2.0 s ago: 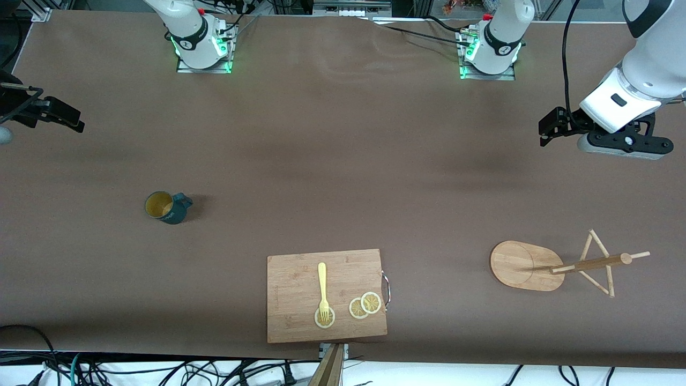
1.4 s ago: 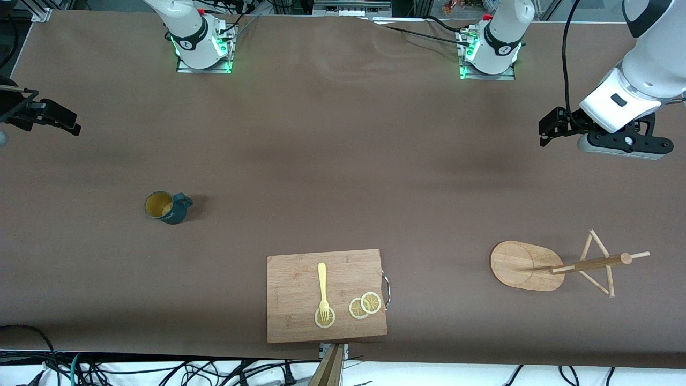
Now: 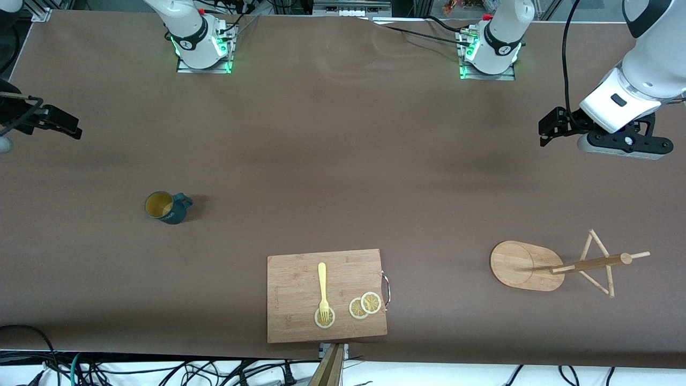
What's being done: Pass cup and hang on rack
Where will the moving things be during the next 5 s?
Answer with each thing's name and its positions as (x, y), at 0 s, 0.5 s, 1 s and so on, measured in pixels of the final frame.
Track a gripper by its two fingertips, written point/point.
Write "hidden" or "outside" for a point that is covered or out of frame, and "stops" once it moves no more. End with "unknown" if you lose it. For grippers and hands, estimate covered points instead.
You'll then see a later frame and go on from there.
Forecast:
teal mug with yellow inside: (167, 207) (167, 207) (167, 207) (167, 207) (167, 207) (167, 207) (167, 207) (167, 211) (198, 222) (266, 212) (322, 199)
robot's right gripper: (34, 131)/(78, 135) (54, 152)/(95, 156) (74, 177)/(110, 182) (100, 197)/(133, 200) (115, 202)/(146, 205) (126, 204)/(155, 206) (139, 207)/(153, 207) (147, 209)/(148, 209) (172, 223)/(174, 223) (246, 214)/(247, 214) (309, 194)/(311, 195)

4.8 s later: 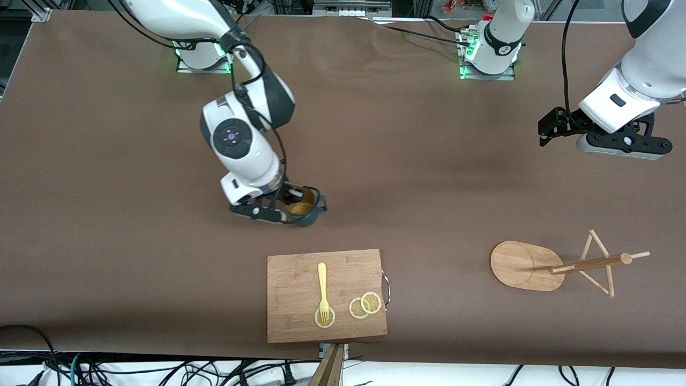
teal mug with yellow inside: (304, 206) (343, 190) (373, 178) (378, 175) (382, 173) stops
robot's left gripper: (542, 142)/(585, 148) (541, 139)/(584, 145) (538, 136)/(579, 141) (534, 141)/(575, 146) (523, 141)/(561, 152) (505, 134)/(532, 158) (485, 149)/(497, 179) (449, 151)/(454, 180) (419, 160)/(423, 187) (402, 163)/(406, 190) (394, 160)/(395, 184)
robot's right gripper: (286, 202)/(288, 202) (331, 184)/(333, 184) (362, 171)/(364, 171) (371, 165)/(373, 166) (361, 163)/(382, 170) (321, 173)/(353, 180) (238, 199)/(274, 200) (163, 211)/(203, 207) (73, 193)/(116, 190) (28, 161)/(76, 159) (2, 129)/(50, 129)

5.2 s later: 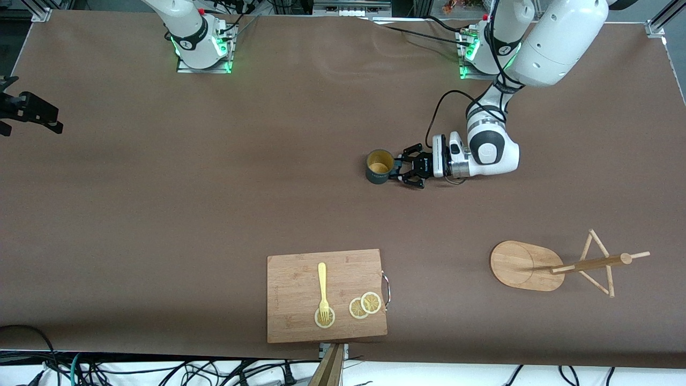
teal mug with yellow inside: (381, 166) (388, 171) (420, 179) (465, 182) (516, 181) (558, 197) (579, 218) (587, 231) (591, 239) (588, 239) (585, 238)
robot's left gripper: (391, 162)/(391, 178) (398, 170)/(399, 177) (421, 175)/(421, 181) (473, 174)/(472, 180) (522, 166)/(518, 171) (567, 180)/(561, 181) (600, 208)/(592, 208) (607, 223)/(600, 223) (606, 228)/(599, 227) (622, 232)/(600, 229) (624, 223)/(600, 219)

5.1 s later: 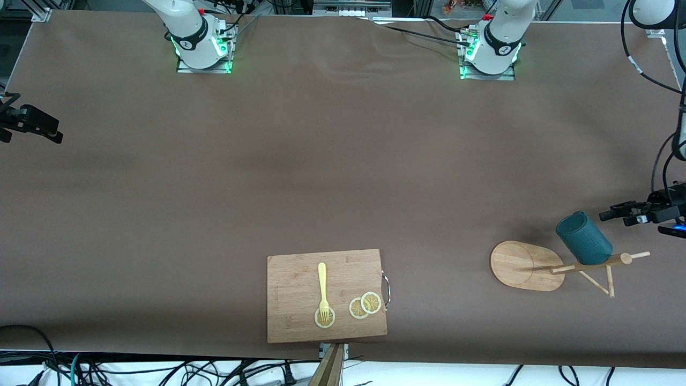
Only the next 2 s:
robot's left gripper: (624, 222)/(602, 217) (630, 202)/(631, 200) (622, 192)/(650, 195) (572, 167)/(612, 178) (549, 146)/(591, 160)

